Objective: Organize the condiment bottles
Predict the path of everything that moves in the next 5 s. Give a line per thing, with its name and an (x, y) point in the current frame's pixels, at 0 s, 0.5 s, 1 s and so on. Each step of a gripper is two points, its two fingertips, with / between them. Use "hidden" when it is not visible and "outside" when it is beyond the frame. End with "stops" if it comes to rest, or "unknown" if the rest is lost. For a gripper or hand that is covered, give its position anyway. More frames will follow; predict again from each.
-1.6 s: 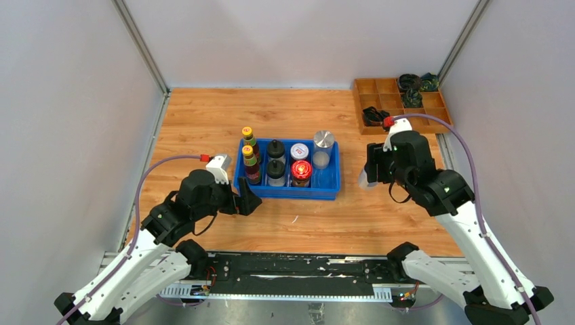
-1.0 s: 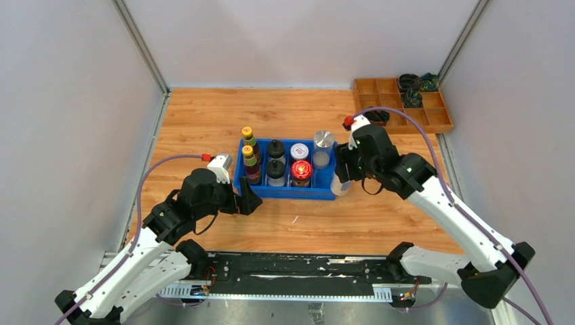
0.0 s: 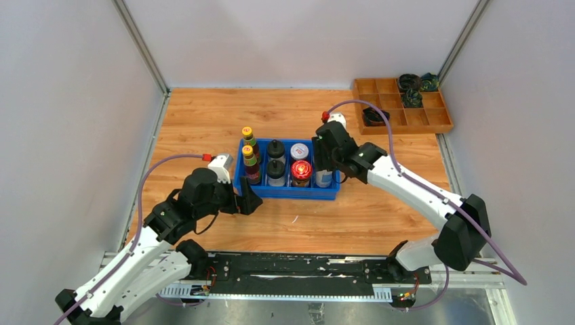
robot's right gripper: (318, 162)/(335, 159) (316, 165)/(333, 164) (312, 166)/(337, 164) (318, 162)/(340, 154) (321, 167)/(342, 154) (314, 173)/(330, 159) (317, 171)/(329, 160) (315, 170)/(329, 162) (312, 166)/(329, 163) (318, 164)/(336, 166) (316, 160)/(333, 163)

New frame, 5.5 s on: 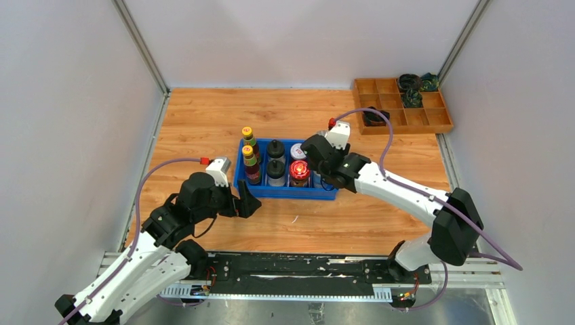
robot's left gripper: (239, 200)/(260, 203) (238, 199)/(260, 202) (237, 199)/(260, 201) (237, 199)/(259, 201) (237, 199)/(259, 201) (236, 169)/(262, 170) (234, 164)/(256, 164) (236, 164)/(260, 165) (232, 186)/(256, 186) (238, 200)/(260, 198) (243, 195)/(266, 194)
robot's right gripper: (315, 159)/(332, 162) (314, 158)/(331, 162) (314, 157)/(331, 162) (315, 161)/(332, 166) (316, 163)/(338, 170) (320, 161)/(347, 167) (333, 168)/(360, 172) (357, 171)/(376, 175) (340, 206)/(357, 204) (326, 203)/(342, 202) (321, 195)/(337, 195)

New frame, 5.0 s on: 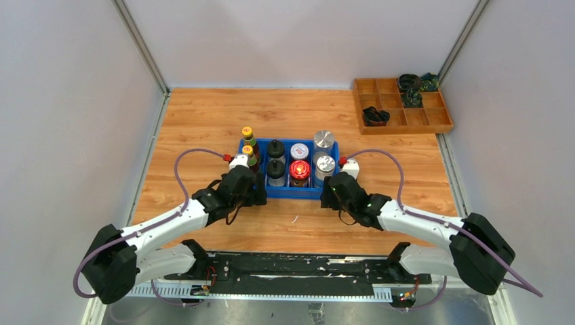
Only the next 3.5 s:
shaker jar with perforated silver lid: (324, 171) (324, 169) (324, 163) stops
glass jar with plain silver lid: (323, 149) (323, 146) (322, 141) stops
robot's left gripper: (243, 195)/(266, 194) (242, 194)/(265, 194) (242, 190)/(265, 189) (242, 188)/(264, 187) (234, 183)/(259, 180) (225, 186)/(251, 184) (222, 188)/(246, 188) (214, 187)/(237, 188)
robot's right gripper: (322, 196)/(337, 196) (322, 195)/(337, 195) (320, 188)/(336, 188) (320, 186)/(335, 186) (323, 183)/(341, 184) (332, 188)/(357, 186) (343, 193)/(369, 191) (357, 192)/(384, 191)

